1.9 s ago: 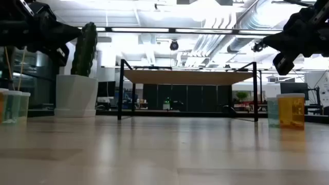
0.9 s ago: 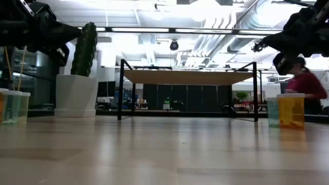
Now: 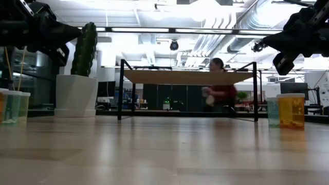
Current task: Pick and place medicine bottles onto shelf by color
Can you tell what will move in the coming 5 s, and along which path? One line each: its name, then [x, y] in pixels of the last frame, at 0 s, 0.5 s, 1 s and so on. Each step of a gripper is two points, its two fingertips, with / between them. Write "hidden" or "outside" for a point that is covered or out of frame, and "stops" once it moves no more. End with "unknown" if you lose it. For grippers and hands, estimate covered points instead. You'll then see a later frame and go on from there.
robot's left gripper: [81, 32]/[81, 32] [81, 32]/[81, 32] [81, 32]/[81, 32] [81, 32]/[81, 32] [81, 32]/[81, 32] [81, 32]/[81, 32] [81, 32]/[81, 32] [81, 32]/[81, 32] [80, 9]/[80, 9] outside outside

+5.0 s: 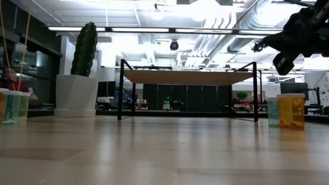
pale yellow medicine bottle: [22, 107] [22, 107] [22, 107] [22, 107] [21, 107] [21, 107] [20, 107] [27, 94] [68, 60] [103, 55] [138, 51]
robot's left gripper: outside [67, 32]/[80, 17] [25, 76]/[43, 74] [27, 89]/[44, 89] [12, 99]/[31, 101] [15, 99]/[28, 100] [18, 100]/[26, 100] [26, 88]/[33, 89] [69, 43]/[74, 40] [119, 17]/[123, 12] [145, 40]/[147, 39]

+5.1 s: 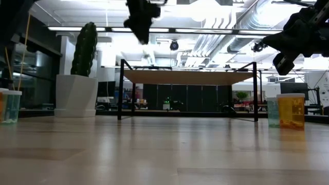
pale yellow medicine bottle: [145, 50] [141, 67] [138, 70] stops
robot's left gripper: [143, 46]/[146, 46] [142, 62]/[143, 62] [137, 65]/[139, 66] [138, 65]/[141, 66] [139, 58]/[143, 59] [145, 37]/[151, 34] outside outside outside outside outside
robot's right gripper: [263, 42]/[263, 42] [263, 43]/[263, 43] [263, 43]/[263, 43] [263, 43]/[263, 43] [263, 42]/[263, 42] [263, 43]/[263, 43] [263, 43]/[263, 43] [263, 43]/[263, 43] [263, 43]/[263, 43] [257, 35]/[257, 35] [262, 2]/[262, 2]

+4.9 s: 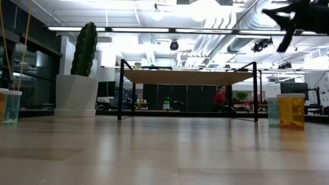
robot's right gripper: [262, 7]/[262, 7] outside outside outside/[232, 3] outside outside outside outside outside outside outside

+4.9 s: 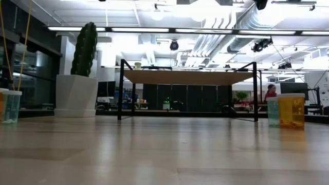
robot's right gripper: outside outside [245, 0]/[244, 25] [288, 61]/[306, 67] outside outside outside outside outside outside [201, 8]/[206, 13]

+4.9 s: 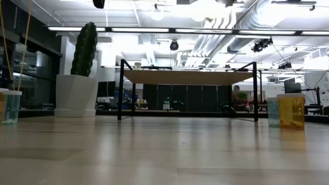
pale yellow medicine bottle: [213, 12] [199, 23] [185, 33] [171, 43] [172, 47] [173, 51] stops
robot's left gripper: outside [142, 16]/[146, 3] [141, 28]/[148, 26] [157, 36]/[157, 36] [163, 38]/[163, 38] [170, 48]/[170, 48] [171, 47]/[171, 47] [171, 47]/[171, 47] [172, 47]/[172, 47] stops
robot's right gripper: [215, 4]/[220, 9] [173, 27]/[177, 30] [169, 33]/[172, 36] [174, 39]/[178, 41] [174, 44]/[177, 46] stops

